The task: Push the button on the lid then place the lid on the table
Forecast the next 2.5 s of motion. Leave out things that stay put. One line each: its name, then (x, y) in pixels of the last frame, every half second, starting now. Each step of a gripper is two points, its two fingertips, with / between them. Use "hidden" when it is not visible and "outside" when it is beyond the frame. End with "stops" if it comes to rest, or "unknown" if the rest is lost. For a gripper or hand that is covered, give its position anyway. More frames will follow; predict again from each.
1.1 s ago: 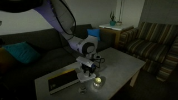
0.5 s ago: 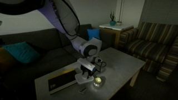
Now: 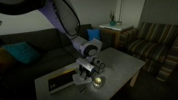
gripper: (86, 79)/(81, 76) (86, 79)/(80, 75) (90, 76)/(83, 71) (95, 72)/(87, 67) (98, 67)/(90, 62) (98, 64)/(90, 60)

